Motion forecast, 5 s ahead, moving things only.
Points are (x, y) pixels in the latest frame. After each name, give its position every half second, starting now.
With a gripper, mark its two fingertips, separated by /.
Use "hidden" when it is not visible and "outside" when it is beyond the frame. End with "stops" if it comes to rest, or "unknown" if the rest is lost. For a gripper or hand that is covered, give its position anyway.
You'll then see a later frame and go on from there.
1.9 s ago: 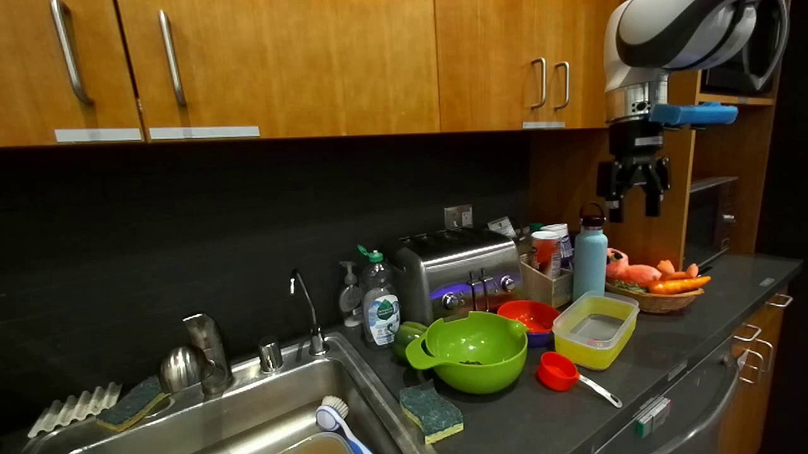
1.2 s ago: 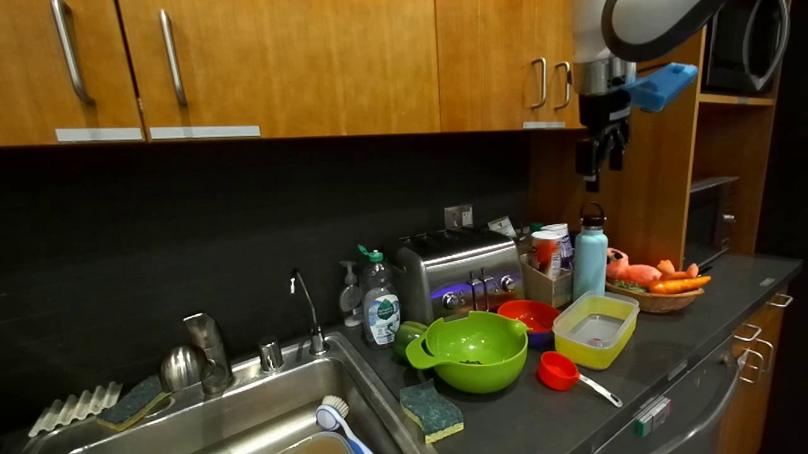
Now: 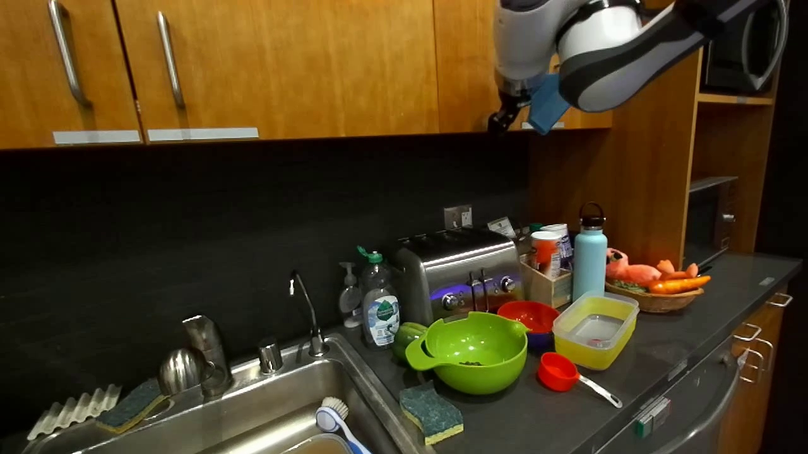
gripper: (529, 103)/(503, 133) (541, 13)/(502, 59) outside outside outside/(657, 9) (647, 55)/(605, 55) (617, 88)/(589, 86) (593, 90)/(569, 98) (585, 70)/(564, 81) (584, 68)/(564, 79) (567, 38)/(549, 56)

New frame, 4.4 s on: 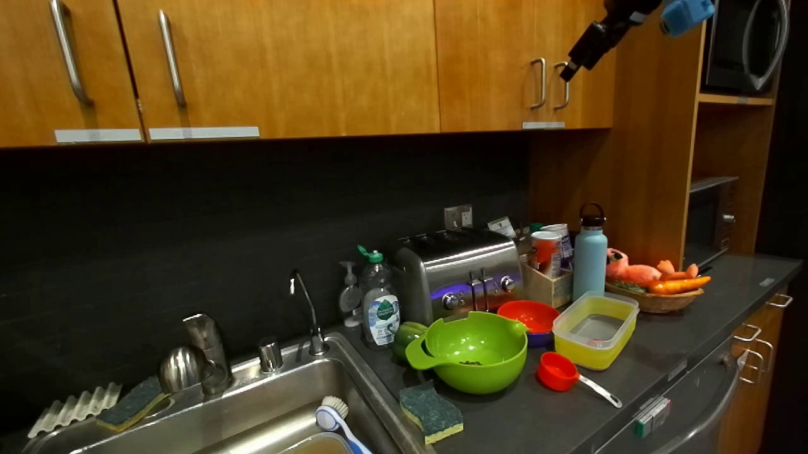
gripper: (584, 68)/(564, 80) (567, 43)/(548, 60) (597, 25)/(575, 48) (587, 29)/(559, 46) (585, 50)/(554, 61) (572, 64)/(542, 71) (555, 71)/(527, 78) (546, 73)/(520, 83) (540, 62)/(527, 68) (552, 27)/(552, 27) (573, 42)/(555, 48)

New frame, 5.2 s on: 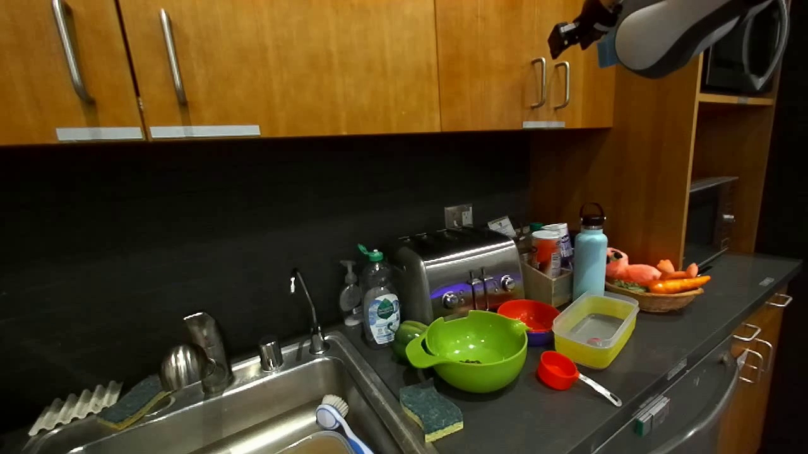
gripper: (579, 47)/(553, 56) (576, 52)/(538, 64) (558, 69)/(534, 76) (546, 75)/(543, 76) (545, 75)/(544, 75) (544, 60)/(544, 60) (554, 45)/(547, 47) (570, 50)/(542, 60) (572, 70)/(534, 84) (560, 73)/(531, 85) (546, 75)/(538, 78)

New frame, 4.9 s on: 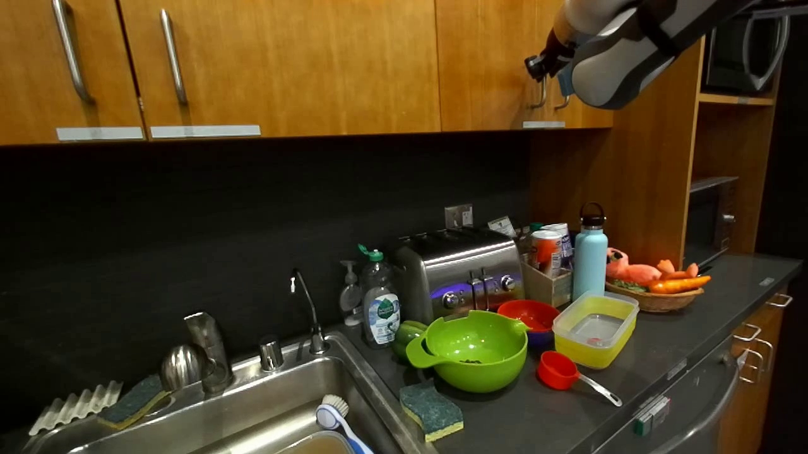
gripper: (549, 74)/(536, 80) (546, 76)/(539, 78) (545, 75)/(539, 78) (552, 73)/(544, 75) (545, 51)/(537, 55) (569, 25)/(548, 38) outside/(552, 22) outside outside (616, 18)/(567, 15) (618, 53)/(572, 41)

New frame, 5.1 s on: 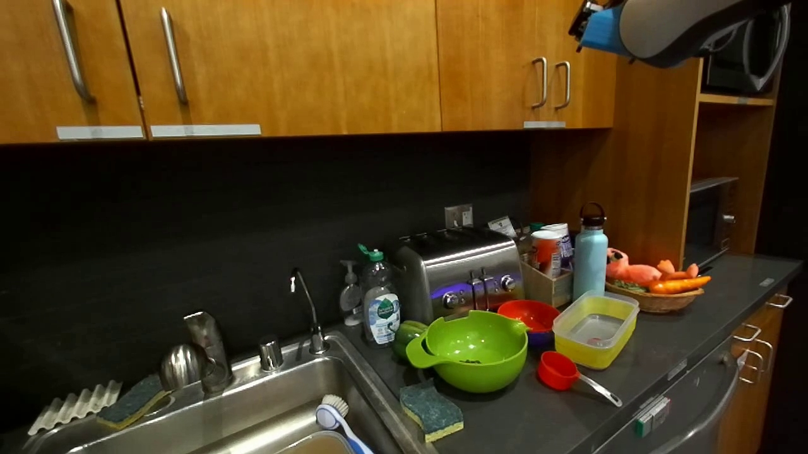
gripper: (627, 59)/(579, 49) (653, 67)/(603, 61) (651, 80)/(609, 60) (622, 84)/(591, 54) (590, 98)/(558, 71) (567, 93)/(536, 69) (557, 74)/(530, 46) (558, 77)/(531, 50) (567, 86)/(538, 64) (568, 103)/(539, 84) (575, 71)/(548, 66)

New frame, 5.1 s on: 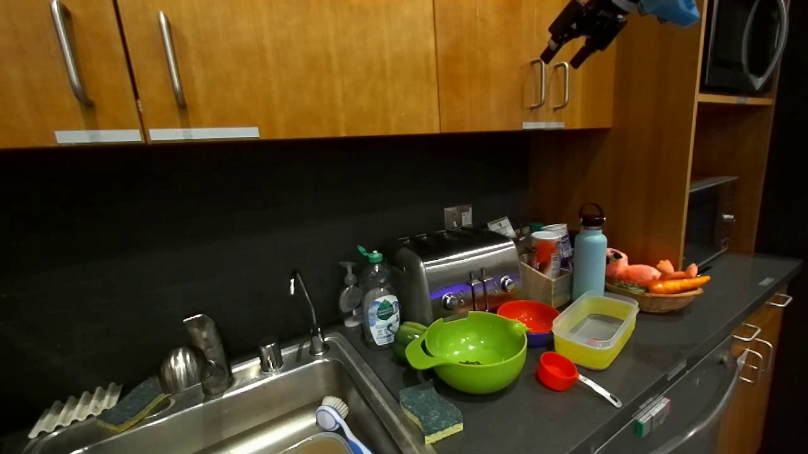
gripper: (571, 67)/(544, 63) (566, 63)/(540, 61) (569, 58)/(543, 57) (571, 70)/(547, 70) (555, 82)/(533, 82) (548, 85)/(529, 88) (538, 81)/(525, 85) (535, 82)/(531, 83) (535, 82)/(531, 82) (537, 74)/(533, 75) (536, 20)/(531, 20)

